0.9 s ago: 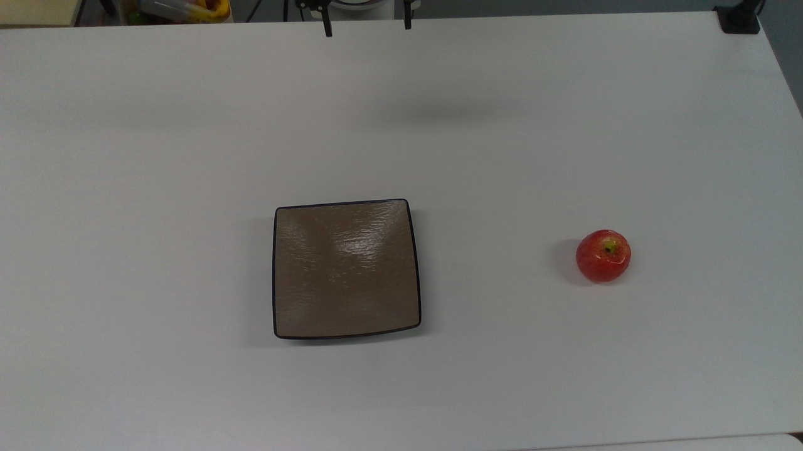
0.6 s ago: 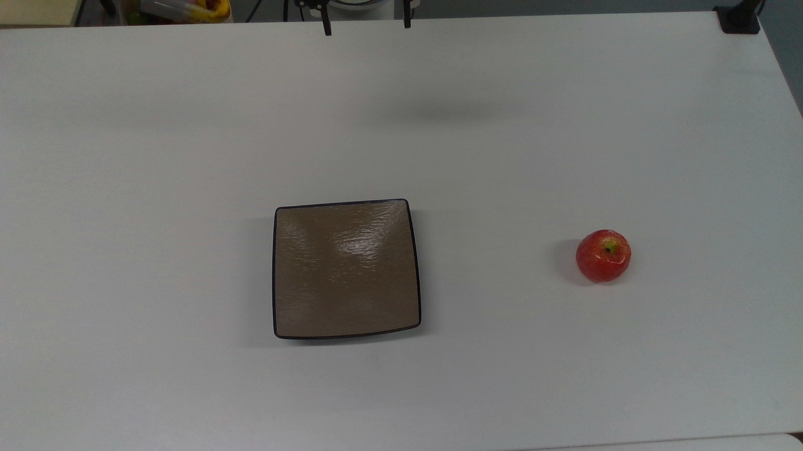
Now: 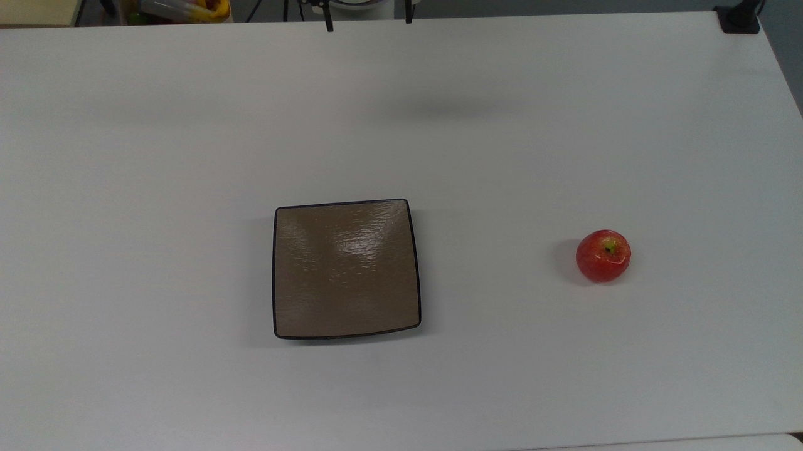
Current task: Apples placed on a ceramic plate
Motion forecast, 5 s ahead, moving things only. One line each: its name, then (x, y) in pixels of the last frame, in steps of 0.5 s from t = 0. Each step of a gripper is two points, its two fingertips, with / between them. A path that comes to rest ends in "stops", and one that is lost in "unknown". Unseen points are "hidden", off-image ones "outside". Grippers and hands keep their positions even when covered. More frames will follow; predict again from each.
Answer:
gripper: (335, 27)/(406, 20) (402, 18)/(471, 3) (475, 70)/(543, 50) (531, 167)/(594, 144) (569, 210)/(626, 185) (581, 243)/(630, 219) (588, 258)/(635, 234) (586, 267)/(631, 243) (584, 270)/(627, 246) (584, 273)/(618, 253) (586, 272)/(617, 255)

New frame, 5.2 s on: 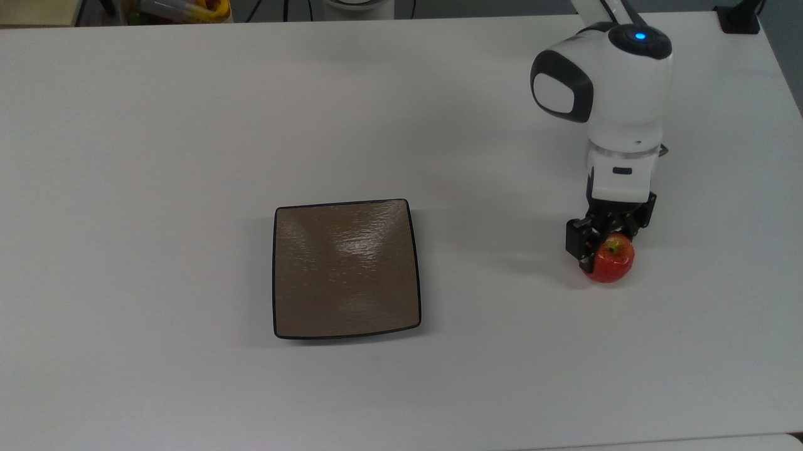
red apple: (607, 257) (588, 190) (508, 116) (430, 124) (364, 197) (359, 256) (360, 270) stops
gripper: (590, 270)/(622, 253) (582, 215)/(627, 201) (476, 104)/(529, 98) (393, 126)/(447, 123) (336, 209)/(389, 205) (335, 266)/(382, 260) (337, 280)/(382, 275) (336, 281)/(383, 275) (330, 280)/(388, 272) (326, 257)/(387, 250) (299, 73)/(371, 74)

